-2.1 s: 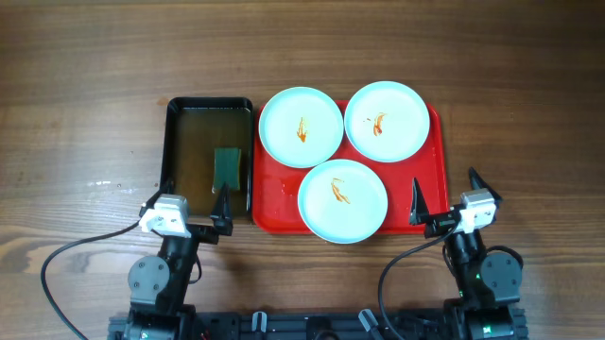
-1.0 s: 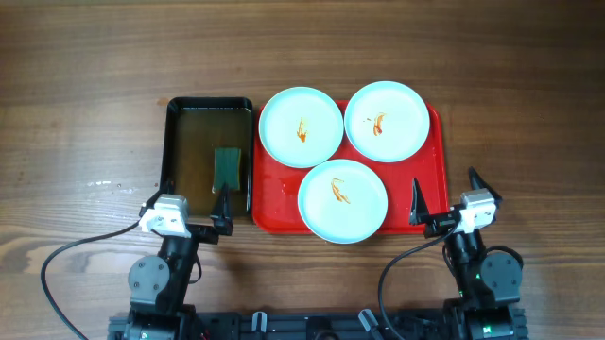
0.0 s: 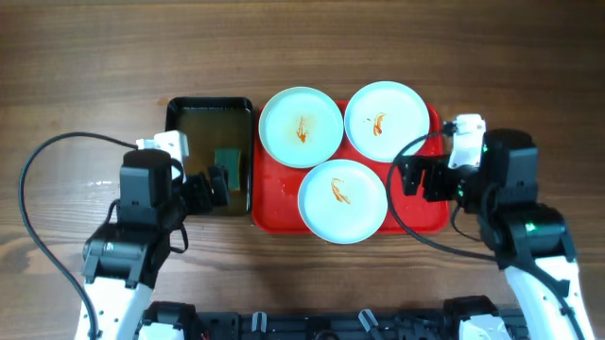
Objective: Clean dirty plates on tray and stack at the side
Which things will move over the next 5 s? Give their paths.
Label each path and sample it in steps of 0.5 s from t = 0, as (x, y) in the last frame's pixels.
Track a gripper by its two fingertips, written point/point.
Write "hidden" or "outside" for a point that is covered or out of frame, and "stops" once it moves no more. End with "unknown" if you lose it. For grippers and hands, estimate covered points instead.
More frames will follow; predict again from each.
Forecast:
green and yellow sponge: (227, 169) (227, 169) (227, 171) (228, 170) (231, 169) (252, 161) (285, 171) (319, 180) (238, 162) (227, 177) (226, 177)
robot's left gripper: (176, 178)/(224, 171) (201, 166)/(234, 160) (216, 172)/(240, 169) (227, 170)/(227, 170) (227, 176)/(227, 176) (273, 159)/(273, 159) (354, 181)/(354, 181) (320, 184)/(320, 184) (218, 160)/(219, 160) (213, 172)/(239, 169) (213, 189)/(236, 186)
robot's right gripper: (399, 160)/(444, 157) (386, 162)/(427, 158) (386, 162)/(427, 158) (388, 167)/(420, 165) (382, 200)/(386, 200) (380, 200)/(380, 200) stops

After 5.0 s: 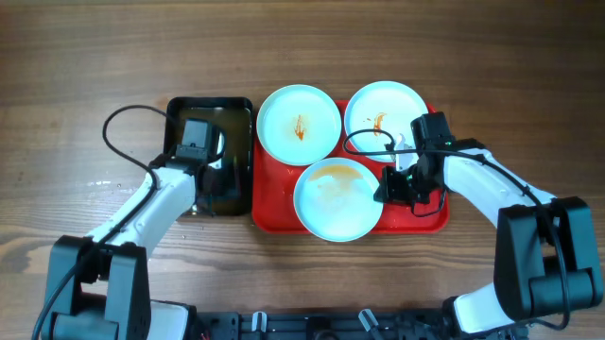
pale blue plate: (337, 199) (344, 186) (353, 165) (366, 146) (412, 129) (465, 139) (493, 157) stops
pale green plate: (299, 125) (299, 125) (299, 125) (299, 125) (299, 125) (299, 125) (299, 125) (299, 125) (307, 150) (318, 186) (317, 185)
robot's left gripper: (213, 189)/(236, 186) (218, 188)/(237, 186) (215, 187)/(240, 184) (215, 185)/(240, 181) (215, 184)/(240, 181) (215, 185)/(240, 182) (215, 185)/(240, 182) (215, 185)/(240, 181) (215, 185)/(240, 182) (217, 171)/(242, 168) (230, 174)/(231, 174)
robot's right gripper: (376, 198)/(379, 198) (378, 198)/(378, 198) (412, 152)/(412, 152) (396, 123)/(396, 123) (425, 126)/(425, 126) (545, 175)/(545, 175) (453, 140)/(466, 148) (332, 149)/(351, 148) (331, 160)/(335, 161) (360, 187)/(360, 187) (359, 186)/(360, 186)

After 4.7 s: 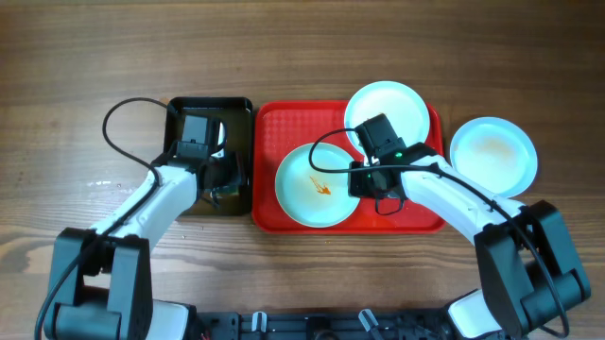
green and yellow sponge: (228, 177) (228, 175) (226, 151) (227, 129) (222, 100) (223, 149) (299, 158) (329, 187) (279, 182) (229, 177) (228, 176)
robot's left gripper: (218, 173)/(242, 170) (231, 173)/(231, 173) (226, 151)/(226, 151) (224, 125)/(224, 125) (219, 98)/(219, 98) (220, 149)/(220, 149) (292, 154)/(293, 154) (331, 187)/(331, 187) (269, 159)/(269, 159) (219, 174)/(240, 172) (227, 167)/(228, 167)

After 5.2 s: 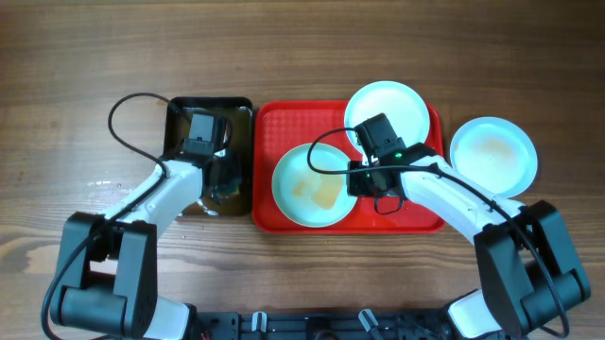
pale green plate: (315, 185) (315, 185) (308, 187) (319, 147) (320, 123) (465, 110) (493, 158) stops
pale blue plate: (387, 121) (387, 121) (387, 121) (387, 121) (387, 121) (387, 121) (387, 121) (363, 143) (340, 165) (328, 175) (328, 175)
robot's left gripper: (217, 171)/(236, 170) (224, 184)/(239, 183) (219, 189)/(240, 187) (219, 190)/(241, 187) (219, 189)/(241, 186) (219, 188)/(241, 186) (219, 188)/(241, 186) (219, 188)/(241, 186) (218, 187)/(242, 184) (220, 170)/(245, 167) (232, 170)/(233, 170)
robot's right gripper: (357, 185)/(358, 185) (357, 185)/(359, 186) (350, 182)/(350, 182) (379, 121)/(379, 121) (345, 103)/(345, 103) (501, 136)/(501, 136) (524, 158)/(533, 171) (410, 142)/(427, 149) (389, 167)/(390, 167) (368, 177)/(369, 177) (368, 177)/(369, 177)

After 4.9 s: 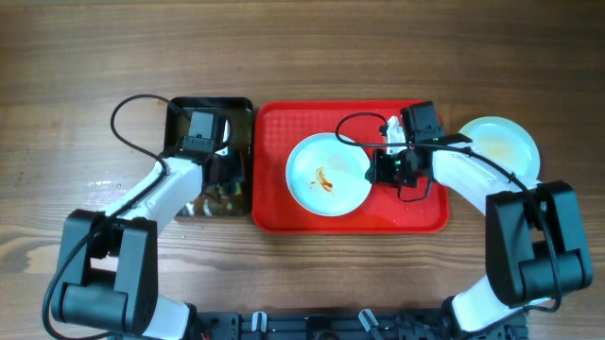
green and yellow sponge: (231, 175) (225, 144) (219, 102) (228, 157) (277, 173) (332, 182) (276, 157) (230, 165) (256, 158) (282, 152) (264, 161)
robot's left gripper: (233, 171)/(233, 171) (224, 138)/(224, 138) (214, 95)/(215, 95) (225, 152)/(225, 152) (304, 145)/(304, 145) (333, 179)/(334, 179) (276, 150)/(276, 150) (227, 163)/(227, 163) (312, 161)/(313, 161) (296, 160)/(296, 160) (249, 138)/(249, 138)

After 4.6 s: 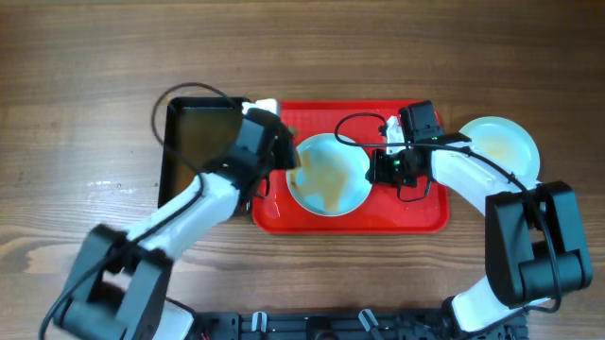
pale blue plate: (328, 175) (328, 175) (328, 175) (328, 175) (328, 175) (328, 175) (328, 175) (339, 163) (345, 145) (352, 130) (428, 124)
green and yellow sponge: (287, 150) (259, 163) (230, 177) (231, 175) (232, 173) (231, 166) (230, 168) stops
robot's left gripper: (289, 145)/(289, 145) (225, 150)/(225, 150) (219, 167)/(243, 167) (234, 163)/(234, 163) (224, 193)/(243, 192) (224, 169)/(243, 168) (235, 188)/(235, 188) (218, 183)/(240, 182) stops
robot's right gripper: (369, 177)/(369, 177) (369, 177)/(370, 177) (369, 177)/(370, 177) (369, 177)/(370, 177) (369, 177)/(370, 177) (369, 177)/(370, 177) (369, 177)/(370, 177) (376, 171)/(376, 171) (405, 143)/(406, 142) (377, 112)/(377, 112) (454, 128)/(455, 128)

